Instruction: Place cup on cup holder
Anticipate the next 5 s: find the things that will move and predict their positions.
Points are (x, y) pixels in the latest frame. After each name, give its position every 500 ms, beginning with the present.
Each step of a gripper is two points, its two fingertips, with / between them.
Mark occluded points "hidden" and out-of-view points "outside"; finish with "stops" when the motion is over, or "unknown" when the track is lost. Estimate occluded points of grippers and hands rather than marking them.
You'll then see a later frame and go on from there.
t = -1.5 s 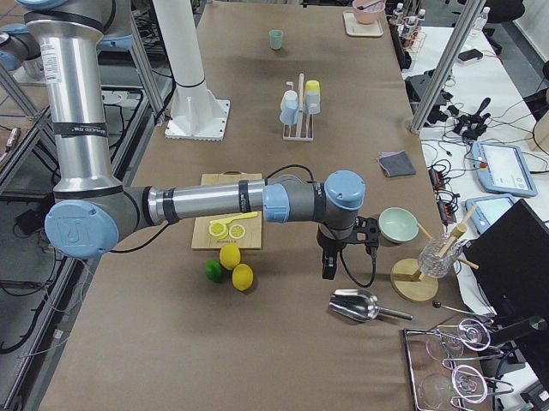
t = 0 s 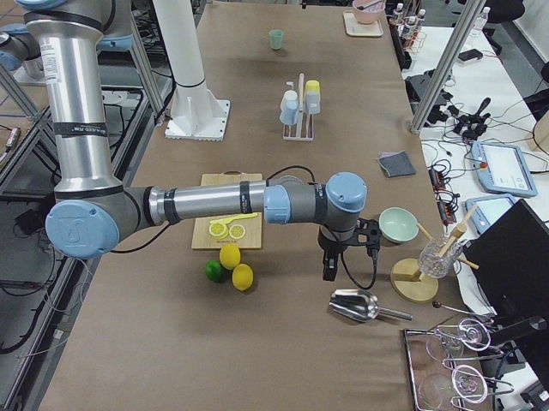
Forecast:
robot's left gripper: (305, 5)/(304, 12) (302, 4)/(301, 10) (300, 3)/(300, 9) (299, 2)/(299, 8) (297, 1)/(297, 7) outside/(292, 6) outside/(289, 6) (286, 0)/(287, 7) outside/(287, 7) outside/(293, 6) (296, 1)/(299, 9)
robot's right gripper: (328, 247)/(327, 276) (327, 248)/(326, 276) (327, 247)/(326, 276) (332, 243)/(330, 271) (336, 226)/(336, 252) (343, 199)/(344, 220) (339, 190)/(341, 210) (335, 190)/(338, 211) (328, 193)/(331, 214) (322, 194)/(325, 214) (315, 196)/(319, 216)

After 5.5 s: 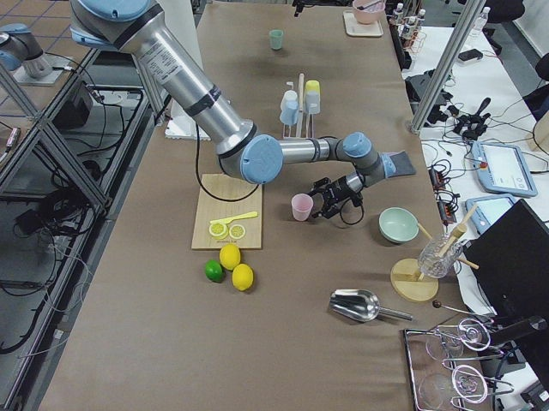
robot's left gripper: (294, 9)/(296, 19) (298, 13)/(300, 22) (307, 12)/(310, 21) (316, 12)/(319, 22) (319, 19)/(323, 29) (316, 23)/(319, 33) (309, 26)/(312, 36) (304, 28)/(304, 37) (299, 30)/(298, 40) (295, 33)/(294, 42) (293, 34)/(292, 42)
robot's right gripper: (306, 197)/(312, 216) (304, 199)/(309, 218) stops

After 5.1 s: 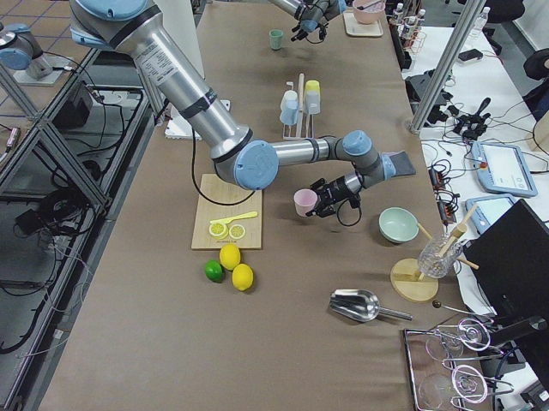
pink cup: (305, 202) (317, 188) (329, 174) (344, 164) (361, 158) (369, 145) (369, 129) (365, 114) (352, 103) (340, 92) (330, 84)
robot's left gripper: (293, 34)/(292, 42) (291, 36)/(291, 44) (289, 35)/(288, 43) (287, 35)/(287, 43) (286, 37)/(285, 46) (284, 38)/(284, 46) (283, 38)/(282, 46) (280, 38)/(279, 46) (278, 37)/(277, 45) stops
robot's right gripper: (302, 200)/(305, 215) (313, 191)/(317, 206) (326, 173)/(331, 188) (342, 164)/(351, 179) (362, 160)/(373, 174) (379, 140)/(391, 153) (381, 118)/(394, 130) (363, 100)/(375, 111) (337, 84)/(348, 95) (326, 78)/(338, 88) (327, 79)/(340, 89)

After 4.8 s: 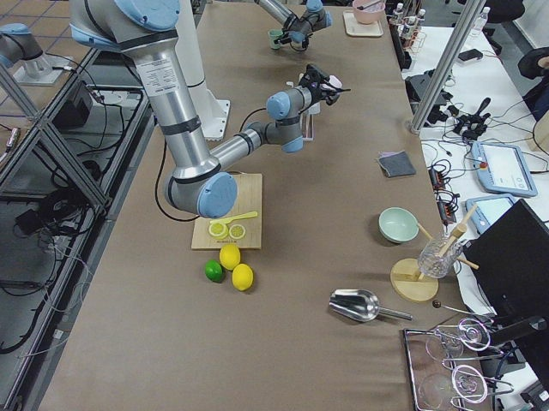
pink cup: (332, 84) (326, 85) (324, 86) (325, 89) (325, 92) (320, 92) (317, 93) (315, 94) (313, 95) (311, 98) (310, 101)
green cup: (275, 39) (275, 39) (281, 36) (289, 32) (299, 28) (318, 34) (329, 34) (338, 31) (344, 30) (339, 31) (335, 32)
robot's left gripper: (276, 38)/(275, 45) (275, 38)/(274, 44) (276, 38)/(276, 44) (285, 35)/(284, 40) (299, 29)/(299, 33) (317, 35)/(318, 40) (332, 37)/(333, 41) (340, 36)/(341, 38) (345, 31)/(345, 31) (348, 28)/(345, 26) (340, 35)/(336, 30)
robot's right gripper: (327, 80)/(339, 90) (324, 78)/(336, 88) (318, 81)/(330, 92) (320, 83)/(332, 93) (322, 86)/(334, 96) (317, 87)/(328, 97) (315, 87)/(327, 97) (312, 88)/(323, 98) stops

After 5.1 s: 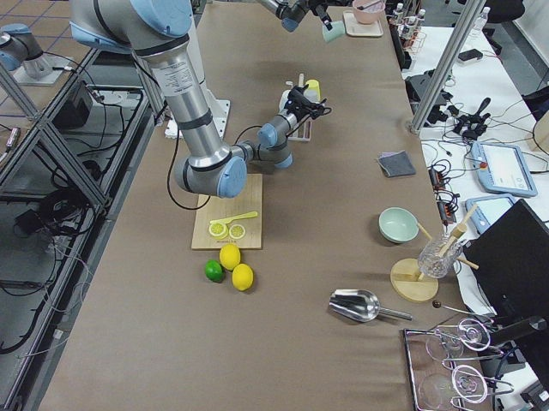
pink cup: (310, 102) (310, 106) (311, 109) stops
green cup: (334, 32) (316, 42) (299, 52) (292, 60) (295, 66) (298, 72) (301, 73) (298, 80) (295, 86) stops
robot's left gripper: (336, 37)/(331, 32) (320, 45)/(314, 38) (303, 56)/(294, 49) (292, 66)/(282, 60) (302, 71)/(293, 68) (306, 76)/(297, 75) (306, 77)/(298, 76) (310, 73)/(301, 72) (313, 71)/(303, 70) (333, 55)/(327, 57) (344, 52)/(342, 61)
robot's right gripper: (310, 86)/(326, 99) (312, 85)/(328, 99) (324, 82)/(341, 95) (344, 77)/(362, 91) (360, 85)/(375, 100) (367, 103)/(379, 118) (366, 110)/(378, 124) (357, 133)/(370, 145) (351, 147)/(364, 161) (337, 176)/(348, 194) (315, 212)/(325, 235)

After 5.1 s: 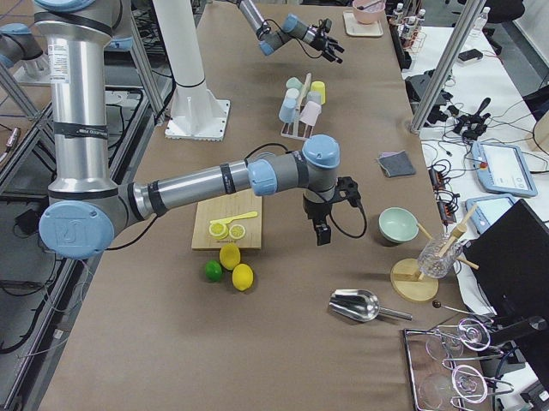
robot's left gripper: (344, 54)/(342, 64) (342, 53)/(341, 65) (340, 44)/(341, 56) (338, 28)/(337, 41) (326, 17)/(326, 30) (315, 14)/(316, 25) (308, 5)/(308, 14) (299, 2)/(300, 10) outside/(291, 5) outside/(286, 4) outside/(287, 5)
robot's right gripper: (312, 220)/(321, 244) (301, 250)/(305, 279) (299, 254)/(302, 285) (291, 258)/(292, 289) (291, 258)/(292, 289) (292, 258)/(293, 289) (293, 257)/(295, 288) stops

